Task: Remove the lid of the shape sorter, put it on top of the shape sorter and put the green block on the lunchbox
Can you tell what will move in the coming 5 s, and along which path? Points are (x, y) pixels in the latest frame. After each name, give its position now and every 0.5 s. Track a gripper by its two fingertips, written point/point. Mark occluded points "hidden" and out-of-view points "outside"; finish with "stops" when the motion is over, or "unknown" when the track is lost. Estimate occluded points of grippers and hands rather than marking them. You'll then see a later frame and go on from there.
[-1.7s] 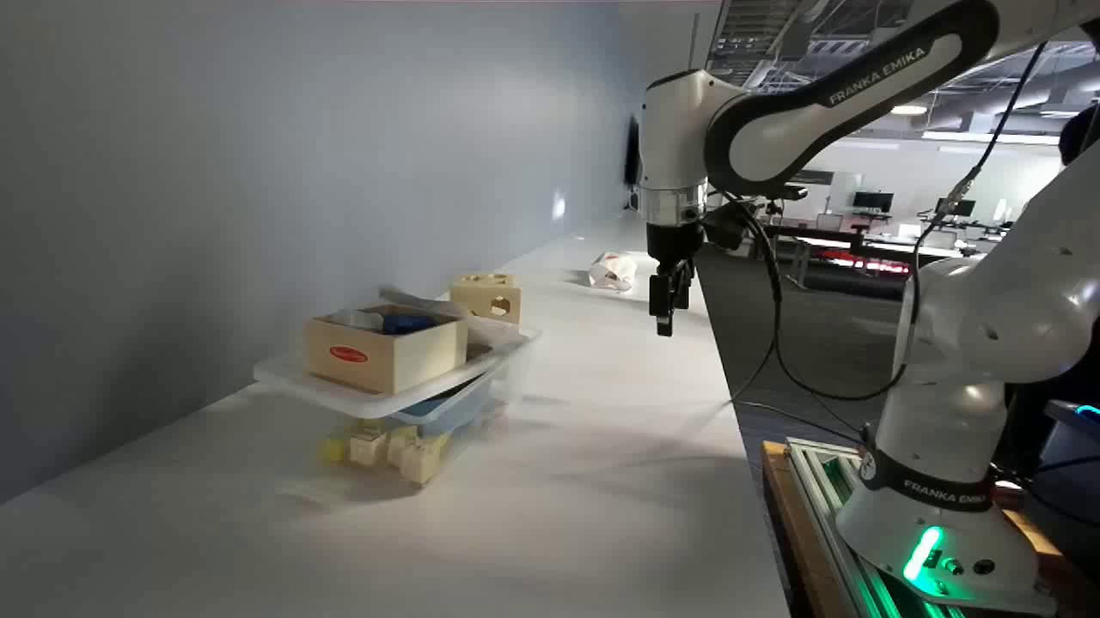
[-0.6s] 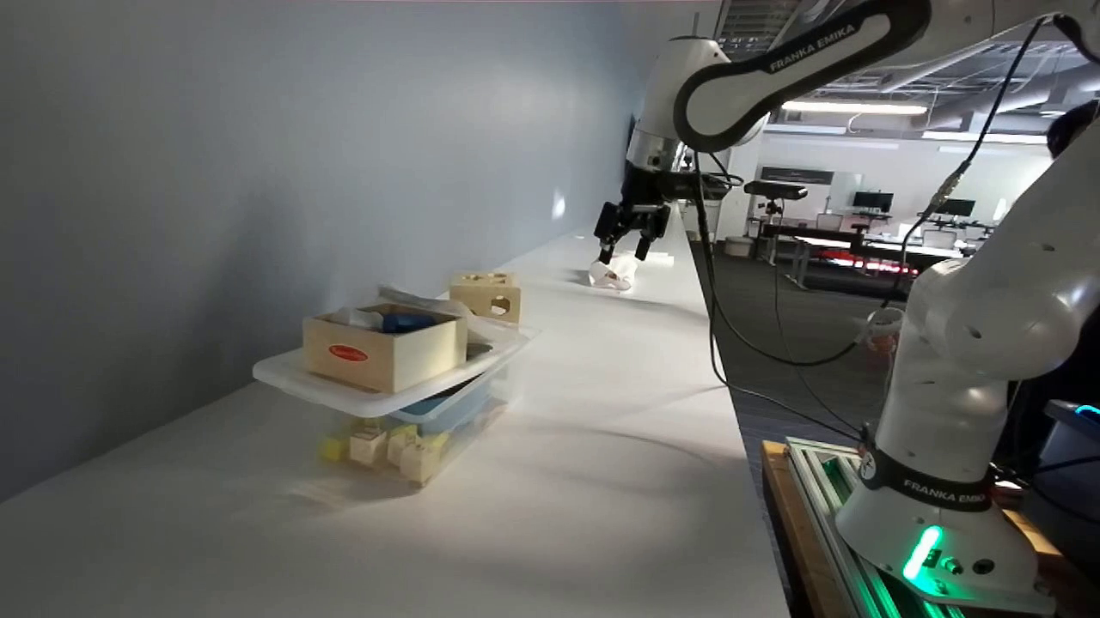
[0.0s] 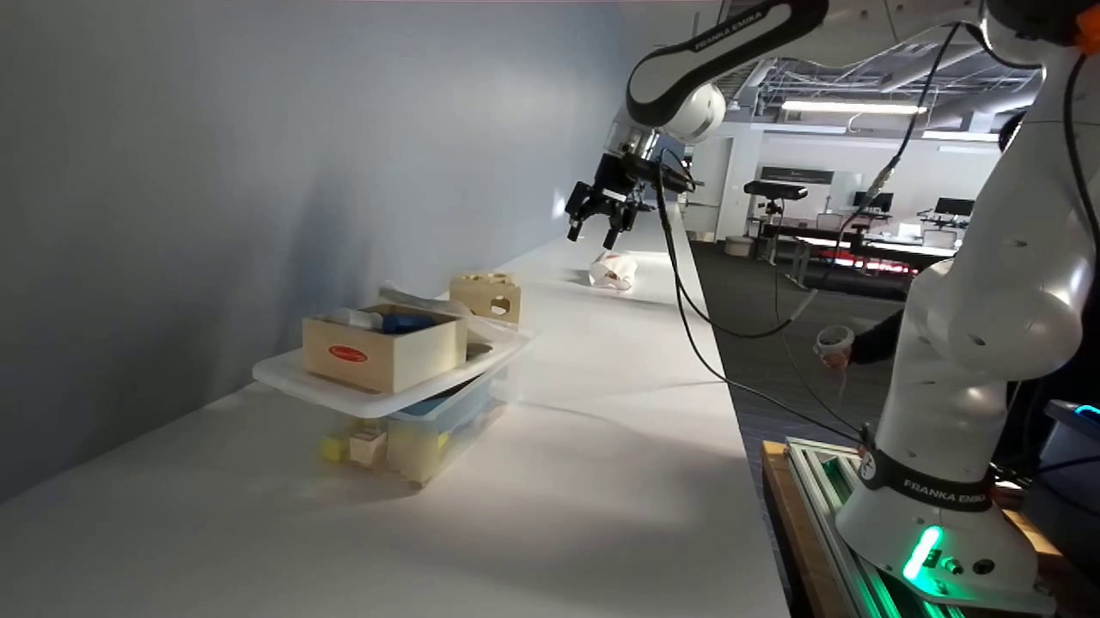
gripper: (606, 248)/(573, 241) (577, 251)/(543, 244) (569, 250)/(534, 240) (541, 259)/(506, 242) (534, 278)/(500, 259) (530, 286)/(497, 265) (530, 289)/(498, 266) (529, 295)/(497, 272) (524, 300)/(492, 277) stops

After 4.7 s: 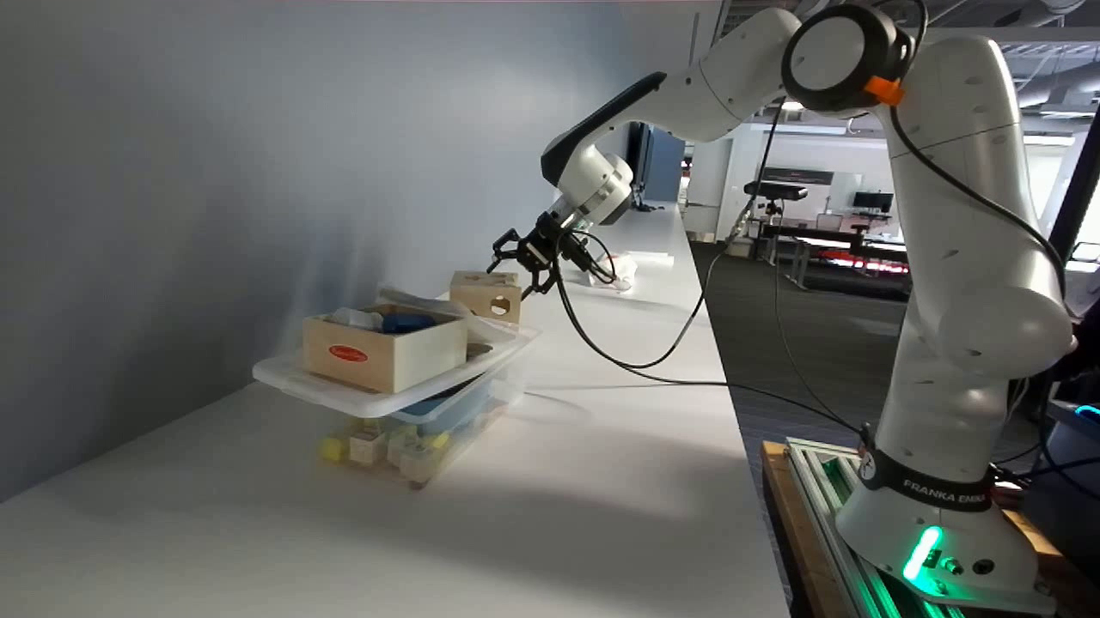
gripper: (520, 299)/(490, 274) (513, 305)/(484, 278) (514, 295)/(487, 268) (512, 280)/(486, 251) (511, 269)/(494, 253) (513, 257)/(512, 255) (520, 259)/(509, 250) (532, 285)/(507, 261) (532, 298)/(504, 270) stops

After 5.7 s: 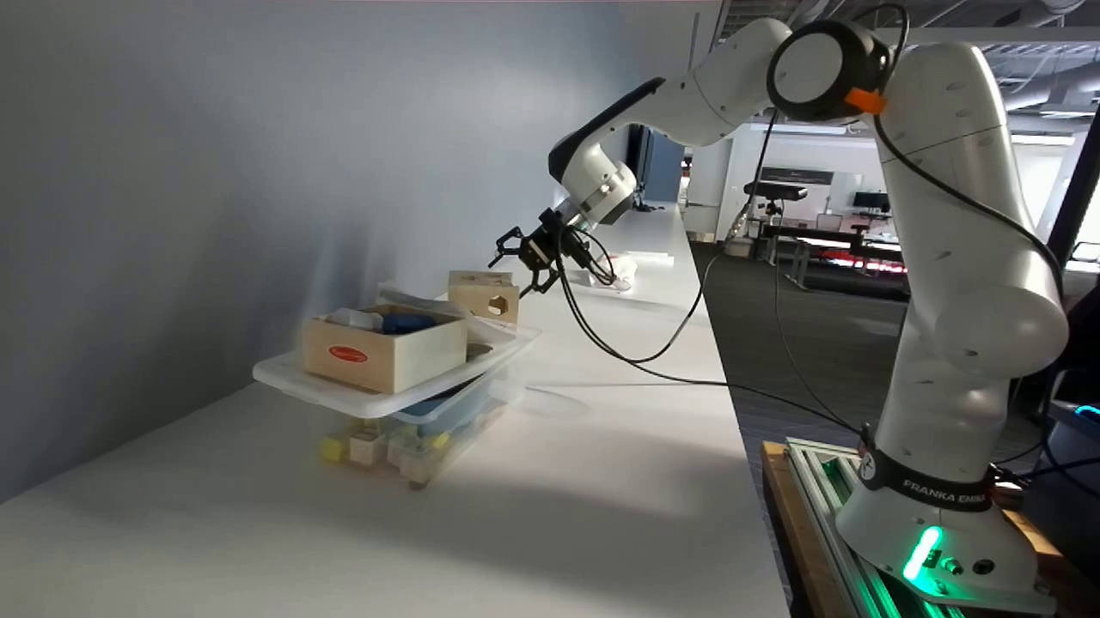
wooden shape sorter lid: (483, 278) (483, 278) (483, 278) (483, 278) (483, 278) (483, 278) (487, 280) (494, 283) (498, 282) (499, 276) (498, 260)
gripper: (519, 298)/(492, 269) (513, 293)/(486, 263) (512, 290)/(486, 261) (519, 299)/(492, 271) (513, 299)/(487, 269) (512, 303)/(486, 275) (504, 300)/(477, 270) (503, 295)/(477, 266) (501, 276)/(476, 245) (500, 262)/(475, 230) (495, 251)/(472, 217)

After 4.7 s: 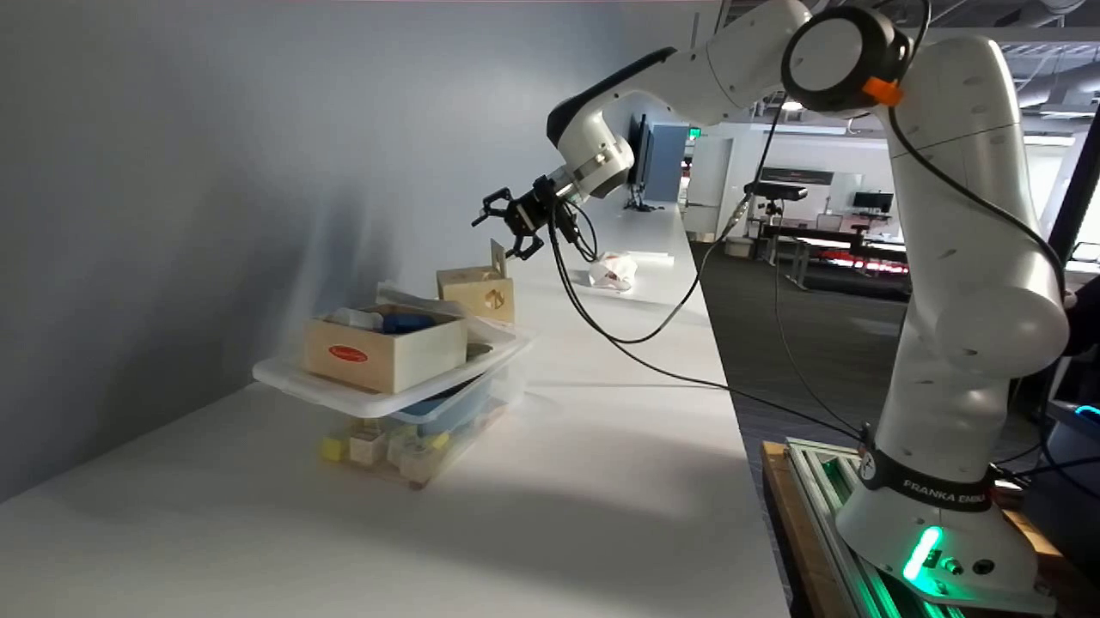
wooden shape sorter lid: (500, 273) (496, 249) (488, 232) (484, 233) (486, 235) (503, 248) (490, 261) (475, 274) stops
green block: hidden hidden hidden hidden hidden (524, 326) (556, 325) (591, 325) (619, 322) (652, 320) (655, 317)
gripper: (498, 261)/(474, 228) (492, 236)/(471, 200) (488, 217)/(471, 177) (486, 219)/(468, 179) (489, 223)/(471, 184) (502, 234)/(484, 196) (501, 240)/(482, 202) (514, 245)/(490, 214) (595, 289)/(566, 271) (644, 320)/(612, 311) (662, 301)/(630, 294)

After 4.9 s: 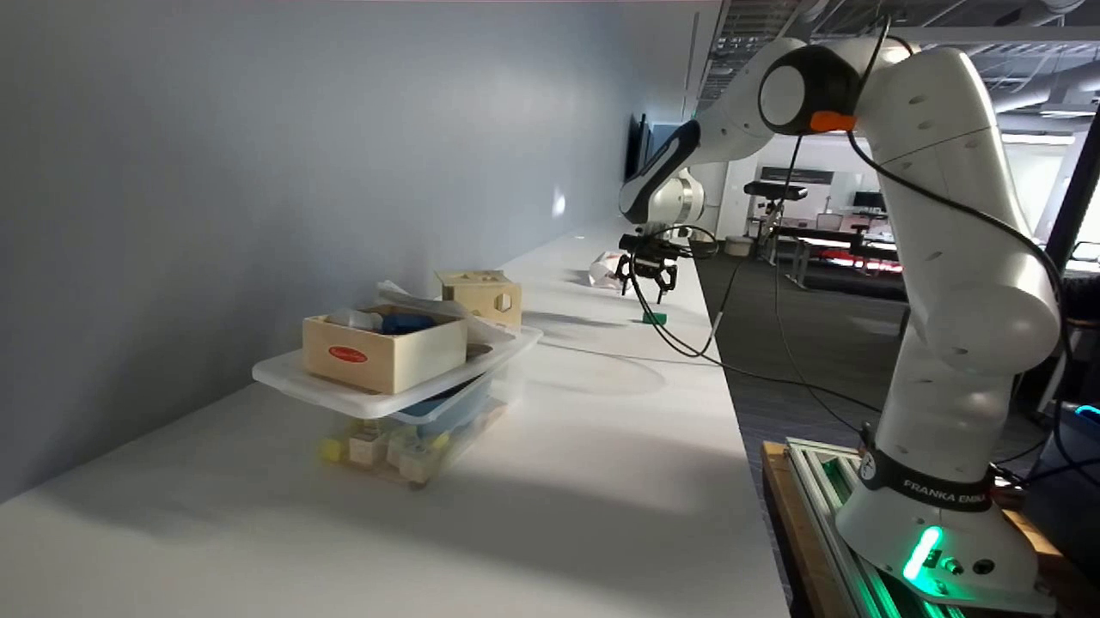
green block: (655, 318) (653, 315) (650, 311) (645, 306) (624, 286) (572, 251) (532, 244) (518, 249) (509, 265) (488, 292) hidden
gripper: (658, 302)/(626, 294) (665, 303)/(638, 293) (662, 315)/(645, 301) (650, 322)/(645, 312) (628, 292)/(624, 286) (571, 255)/(564, 247) (531, 250)/(521, 242) (523, 256)/(511, 249) (519, 271)/(505, 265) (492, 300)/(476, 296) (470, 319)/(448, 321)

